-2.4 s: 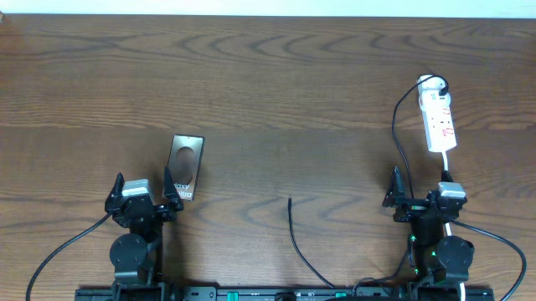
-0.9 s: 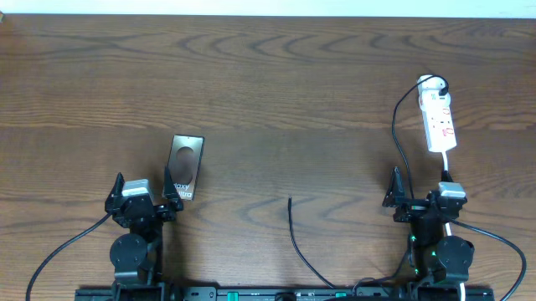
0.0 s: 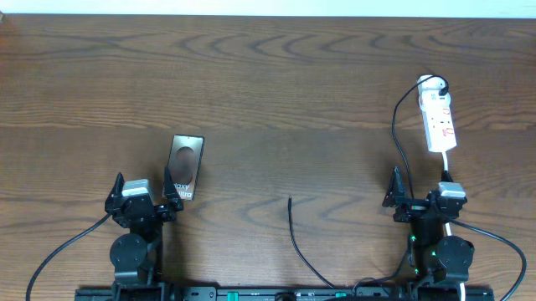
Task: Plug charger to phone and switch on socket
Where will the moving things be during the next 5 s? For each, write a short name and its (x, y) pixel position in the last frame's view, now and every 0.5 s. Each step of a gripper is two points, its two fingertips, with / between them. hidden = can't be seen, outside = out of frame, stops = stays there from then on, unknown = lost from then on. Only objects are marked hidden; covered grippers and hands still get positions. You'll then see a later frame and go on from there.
robot's left gripper: (126, 175)/(167, 170) (126, 175)/(167, 170) (126, 175)/(167, 170) (126, 175)/(167, 170) (126, 175)/(167, 170) (104, 143)/(152, 140) (125, 109)/(168, 112) (155, 122)/(168, 123) (148, 130)/(190, 132) (158, 154)/(197, 154) (161, 161)/(199, 161)

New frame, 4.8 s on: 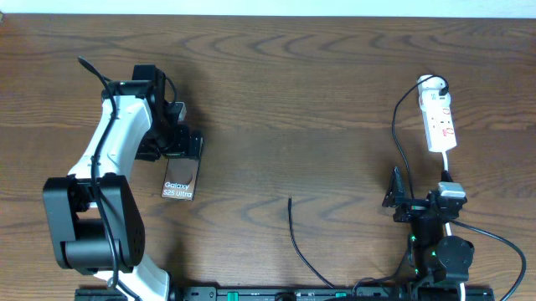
robot's left gripper: (160, 158)/(198, 158) (163, 163)/(200, 163) (163, 165)/(199, 166) (163, 163)/(199, 164) (163, 167)/(200, 168) (171, 165)/(207, 168) (170, 164)/(206, 167) (167, 163)/(204, 167) stops

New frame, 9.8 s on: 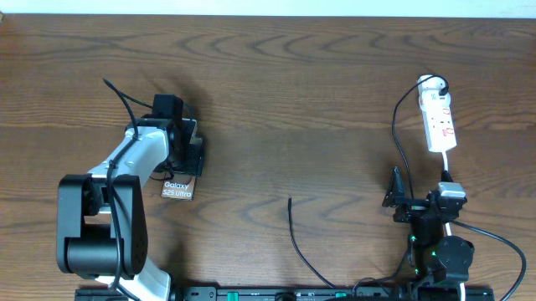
Galaxy smartphone: (183, 167) (180, 156) (186, 153) (200, 153) (219, 155) (233, 156) (241, 156) (243, 156) (244, 156) (240, 155) (232, 150)
robot's left gripper: (172, 166)/(198, 169) (168, 153)/(195, 156) (171, 151)/(199, 152) (193, 155)/(217, 148) (215, 162)/(231, 141) (230, 165)/(239, 137) (240, 167)/(245, 137) (242, 167)/(246, 136) (242, 167)/(246, 137) (238, 165)/(243, 135) (229, 161)/(234, 132)
robot's right gripper: (396, 169)/(441, 173) (396, 169)/(441, 173) (396, 169)/(441, 173) (396, 169)/(441, 173) (396, 169)/(441, 173) (396, 169)/(441, 173) (396, 169)/(441, 173) (396, 169)/(441, 173) (396, 169)/(441, 173) (393, 171)/(436, 173) (387, 154)/(430, 151)

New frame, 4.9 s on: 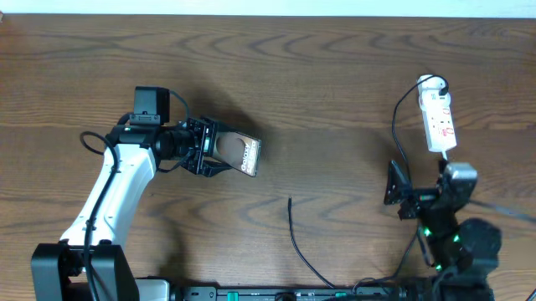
Galaxy smartphone: (234, 150) (226, 150) (221, 151) (221, 157) (235, 163) (255, 165) (262, 165) (264, 165) (262, 168) (258, 173) (257, 175)
robot's left gripper: (231, 161)/(236, 132) (220, 161)/(226, 132) (213, 161)/(219, 133) (214, 174)/(218, 145) (228, 178)/(233, 149) (244, 178)/(249, 149) (254, 176)/(258, 146) (255, 176)/(259, 146) (259, 161)/(259, 159) (259, 162)/(260, 154) (251, 169)/(256, 132)
robot's right gripper: (393, 162)/(438, 162) (349, 122)/(369, 119) (320, 122)/(328, 134) (271, 156)/(288, 154) (255, 166)/(276, 162) (252, 168)/(274, 163) (255, 166)/(271, 164) (257, 166)/(268, 165) (263, 167)/(263, 167) stops

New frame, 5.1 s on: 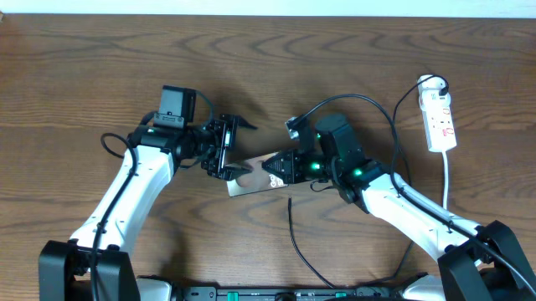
Galaxy smartphone: (257, 175) (270, 147) (279, 120) (276, 99) (266, 89) (254, 91) (243, 97) stops
robot's left gripper: (250, 166)/(256, 128) (250, 149)/(259, 114) (252, 130)/(261, 100) (243, 121)/(251, 91) (241, 112)/(249, 84) (234, 100)/(241, 71) (228, 82)/(232, 52) (228, 74)/(230, 60) (229, 71)/(230, 64) stops
robot's right gripper: (265, 164)/(266, 164) (285, 136)/(285, 136) (297, 116)/(297, 116) (299, 97)/(299, 97) (286, 90)/(286, 90) (270, 93)/(270, 93) (259, 97)/(259, 97) (259, 95)/(259, 95) (258, 95)/(258, 96) (257, 96)/(256, 96) (251, 90)/(247, 112)

